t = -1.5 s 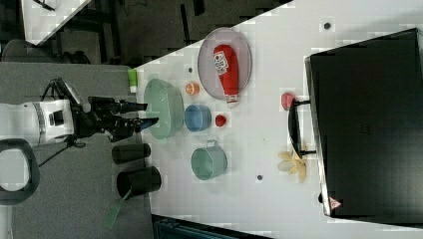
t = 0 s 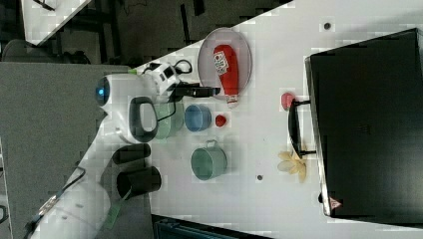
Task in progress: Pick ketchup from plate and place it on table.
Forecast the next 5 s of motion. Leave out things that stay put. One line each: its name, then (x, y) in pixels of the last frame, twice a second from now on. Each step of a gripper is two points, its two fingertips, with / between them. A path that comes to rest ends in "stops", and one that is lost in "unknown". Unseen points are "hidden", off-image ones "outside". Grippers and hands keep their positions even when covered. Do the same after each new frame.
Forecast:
red ketchup bottle: (227, 73) (227, 73) (226, 71) (226, 68) (226, 67) (221, 72) (205, 87) (190, 102) (230, 127) (259, 131) (259, 141)
black robot gripper: (204, 93)/(219, 90) (212, 84)/(231, 82) (217, 78)/(237, 76) (219, 76)/(238, 73) (220, 74)/(238, 71) (214, 81)/(233, 78) (200, 98)/(219, 94) (185, 114)/(205, 110) (223, 135)/(242, 135) (242, 140)/(258, 141) (224, 135)/(242, 138)

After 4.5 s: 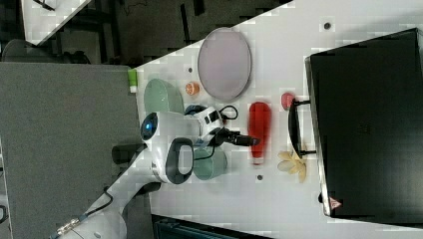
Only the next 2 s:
red ketchup bottle: (259, 131) (259, 141) stops
black robot gripper: (242, 140)/(258, 141) (225, 135)/(243, 138) (193, 130)/(210, 143) (160, 126)/(177, 148) (143, 123)/(159, 151)

